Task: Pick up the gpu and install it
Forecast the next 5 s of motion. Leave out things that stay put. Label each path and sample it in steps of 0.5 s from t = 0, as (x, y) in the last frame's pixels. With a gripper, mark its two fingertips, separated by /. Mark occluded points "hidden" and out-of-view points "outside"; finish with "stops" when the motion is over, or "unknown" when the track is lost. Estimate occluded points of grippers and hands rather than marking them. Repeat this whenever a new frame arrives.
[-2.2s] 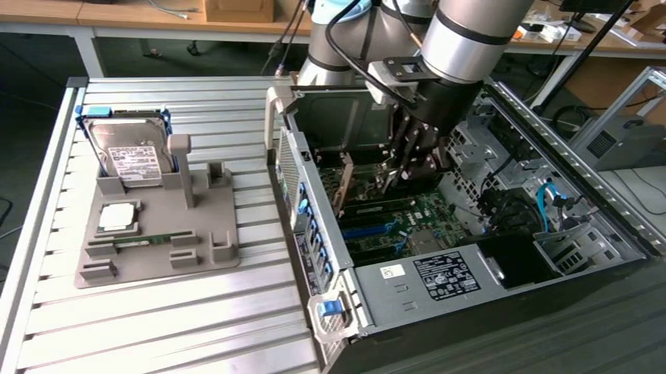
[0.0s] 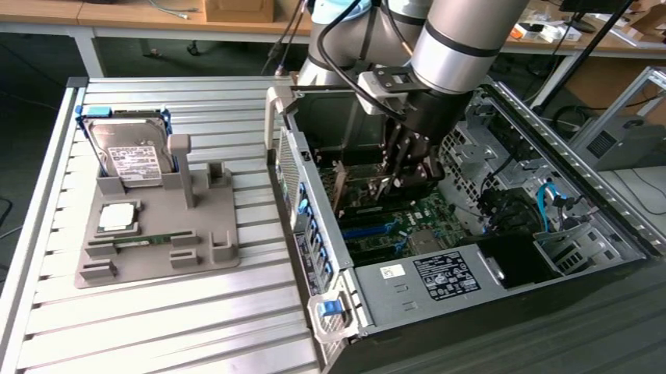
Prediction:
graphics card with metal bracket: (383, 190) (381, 192) (380, 193) (378, 195) (377, 196) (375, 198) (373, 199) (371, 201) stops
black robot gripper: (391, 188)/(393, 182) (390, 190)/(392, 184) (388, 192)/(390, 186) (387, 194)/(389, 187) (385, 195)/(387, 189) (384, 197)/(386, 191) (382, 199)/(384, 193) (381, 201)/(383, 194) stops

